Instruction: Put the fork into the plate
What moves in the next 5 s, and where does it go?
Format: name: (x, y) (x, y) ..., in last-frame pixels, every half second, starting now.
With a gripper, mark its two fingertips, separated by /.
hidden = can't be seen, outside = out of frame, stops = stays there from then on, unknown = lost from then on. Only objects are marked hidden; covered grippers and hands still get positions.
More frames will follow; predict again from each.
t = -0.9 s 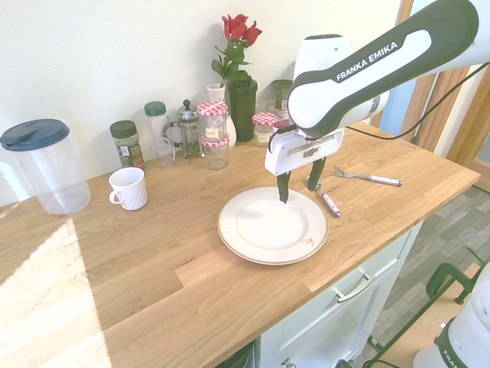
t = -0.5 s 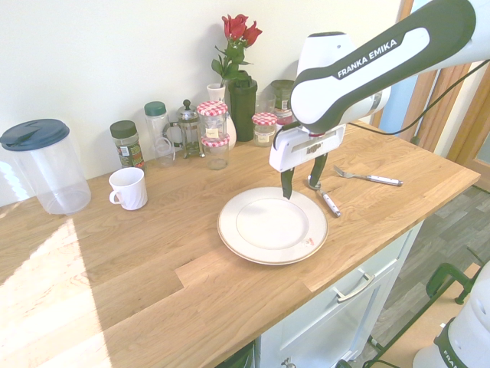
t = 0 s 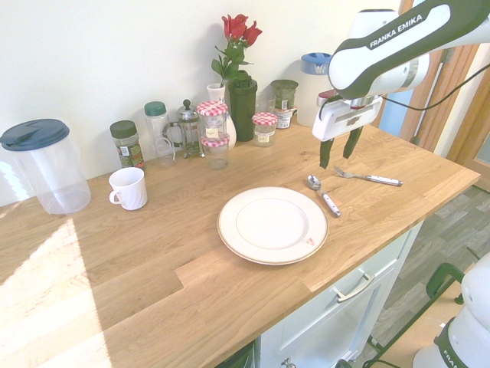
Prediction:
metal fork with white handle: (368, 177) (368, 177) (368, 177) (368, 177) (368, 177) (368, 177) (368, 177) (369, 174) (362, 162) (332, 151) (274, 163)
robot gripper: (324, 168)/(346, 158) (352, 165)/(371, 156) (368, 171)/(385, 162) (375, 178)/(392, 168) (377, 183)/(394, 173) (379, 184)/(393, 176) (381, 184)/(390, 178) (382, 183)/(388, 179) (374, 173)/(380, 169) (344, 162)/(350, 159) (288, 174)/(294, 170)

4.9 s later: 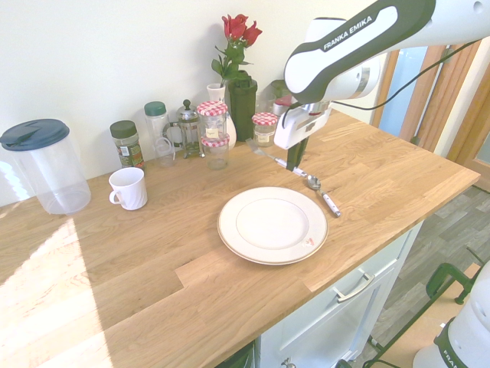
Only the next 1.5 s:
metal fork with white handle: (276, 159) (258, 185) (269, 202) (275, 214)
robot gripper: (290, 170)/(296, 167) (274, 196)/(280, 192) (285, 213)/(291, 209) (292, 224)/(298, 219)

